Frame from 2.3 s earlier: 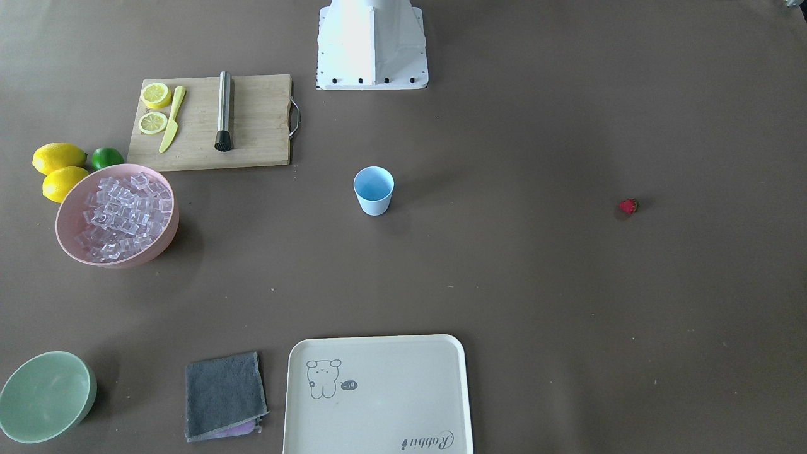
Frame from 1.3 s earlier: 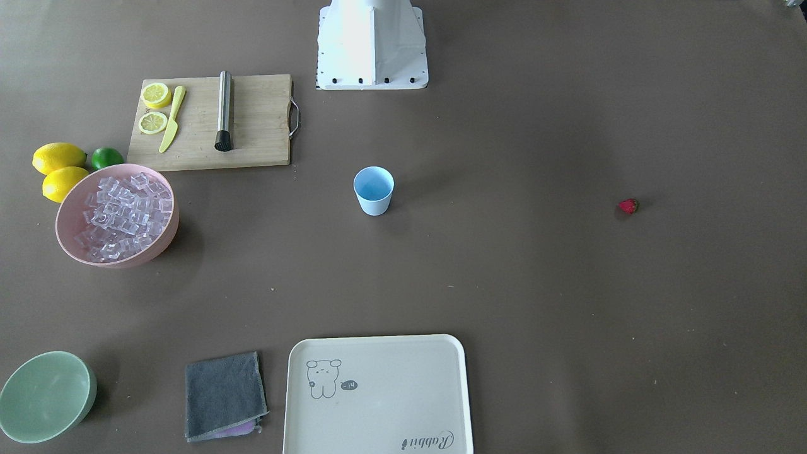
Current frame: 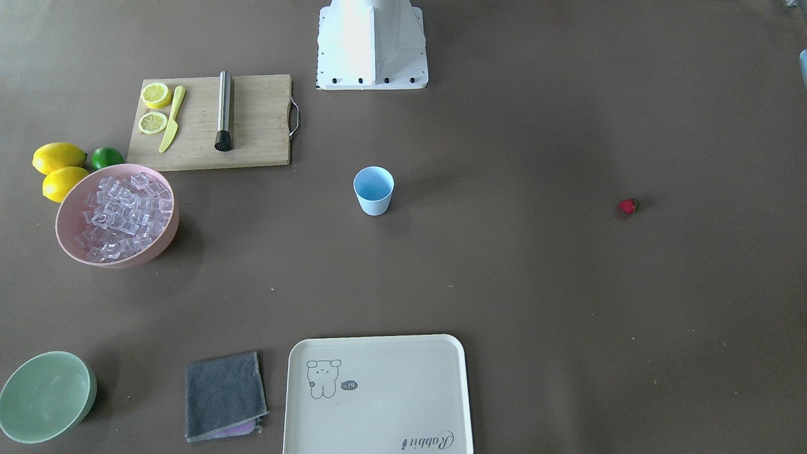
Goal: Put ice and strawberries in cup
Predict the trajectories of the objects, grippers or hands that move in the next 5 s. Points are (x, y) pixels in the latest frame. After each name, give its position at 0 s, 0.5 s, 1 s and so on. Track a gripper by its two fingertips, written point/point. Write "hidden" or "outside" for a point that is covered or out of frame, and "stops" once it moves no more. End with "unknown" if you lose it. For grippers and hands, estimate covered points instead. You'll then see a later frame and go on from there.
robot's right gripper: outside outside outside outside outside outside outside outside (23, 207)/outside (119, 214)/(67, 219) (127, 211)/(77, 215)

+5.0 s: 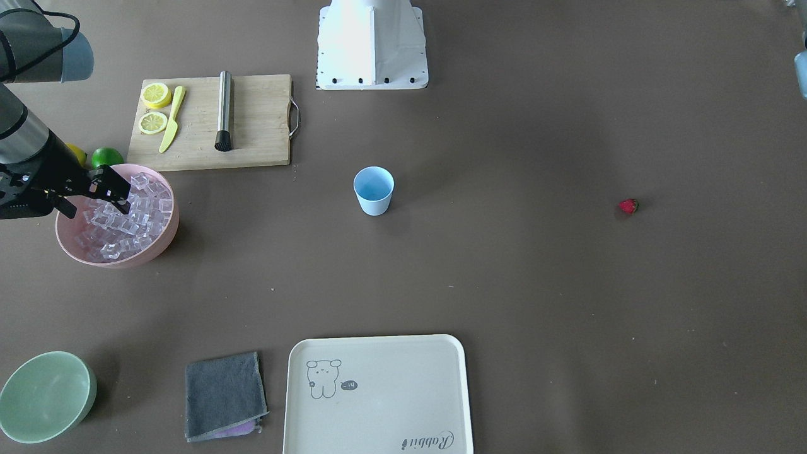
robot's right gripper: (127, 211)/(77, 215) (132, 216)/(82, 219) (130, 220)/(81, 222) (123, 224)/(83, 225) (122, 225)/(87, 226) (126, 226)/(98, 227) (125, 224)/(100, 226) (104, 226)/(102, 226) (108, 230)/(100, 230) (123, 228)/(89, 230) (125, 225)/(89, 227)

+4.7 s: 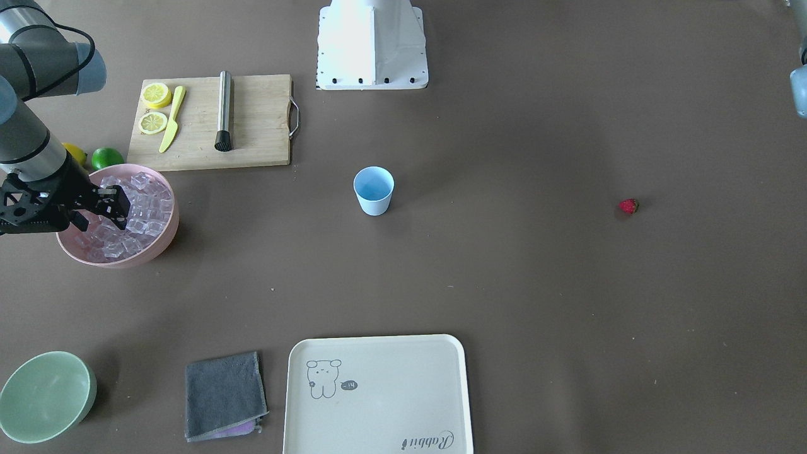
clear ice cube: (112, 223) (114, 223) (118, 221) (122, 219) (125, 218) (131, 213) (191, 204) (252, 195) (321, 181) (364, 172) (370, 173)
robot's right gripper: (124, 227)/(88, 228) (129, 224)/(93, 226) (131, 224)/(102, 225) (134, 222)/(109, 223) (135, 219)/(109, 221) (132, 215)/(107, 218) (162, 217)/(136, 221) (251, 205)/(226, 210) (337, 186)/(312, 190) (382, 174)/(359, 178) (390, 176)/(368, 180)

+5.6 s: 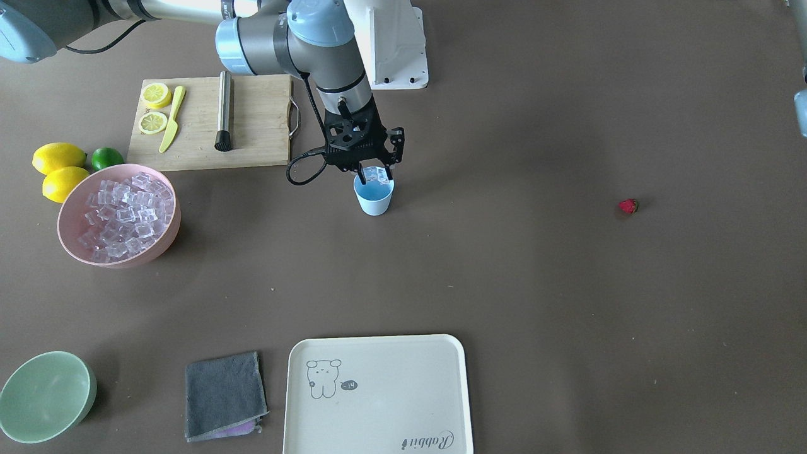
robot's left gripper: outside outside outside outside/(795, 267) outside/(792, 267) outside/(792, 265) outside/(792, 265) outside/(791, 266) outside/(789, 267) stops
robot's right gripper: (389, 180)/(366, 184) (396, 176)/(357, 181) (380, 168)/(332, 172) (316, 182)/(267, 185) (240, 198)/(188, 202) (174, 206)/(119, 217) (154, 211)/(100, 228) (154, 217)/(101, 234) (162, 215)/(111, 232) stops

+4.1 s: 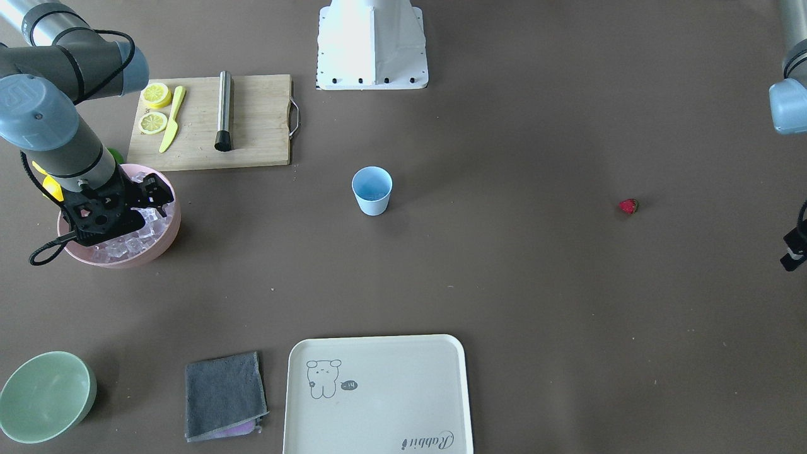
clear ice cube: (148, 214) (148, 214) (147, 215) (144, 218) (138, 217) (133, 216) (150, 210) (220, 191) (289, 173) (349, 159) (360, 167)
robot's right gripper: (162, 214)/(111, 231) (159, 211)/(109, 227) (156, 214)/(113, 227) (148, 219)/(130, 225) (147, 220)/(135, 224) (139, 219)/(126, 223) (148, 213)/(135, 218) (235, 193)/(222, 196) (321, 164)/(310, 166) (358, 163)/(347, 165) (371, 174)/(361, 176)

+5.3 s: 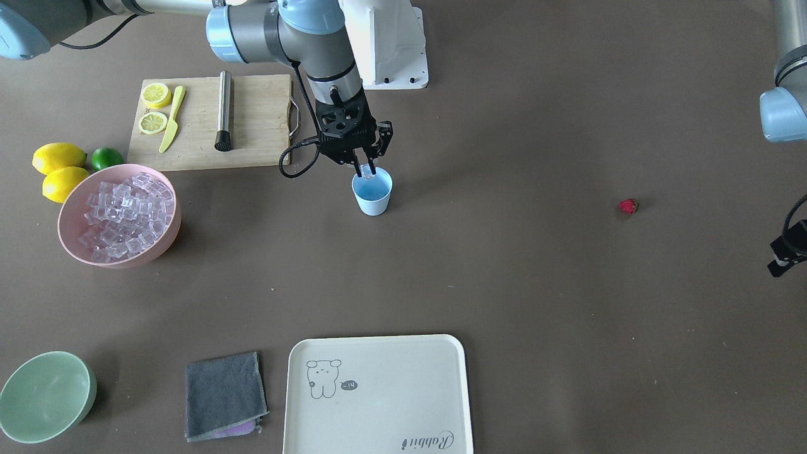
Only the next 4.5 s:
robot's left gripper: outside/(776, 273) outside/(775, 272) outside/(772, 254) (767, 206)/(719, 205) (698, 196)/(655, 197) (672, 202)/(630, 204) (657, 205)/(617, 207) (655, 206)/(617, 207) (646, 207)/(617, 208) (637, 207)/(622, 207)
robot's right gripper: (374, 174)/(363, 176) (388, 167)/(351, 174) (375, 159)/(327, 168) (300, 174)/(248, 180) (233, 189)/(180, 197) (222, 192)/(169, 200) stops

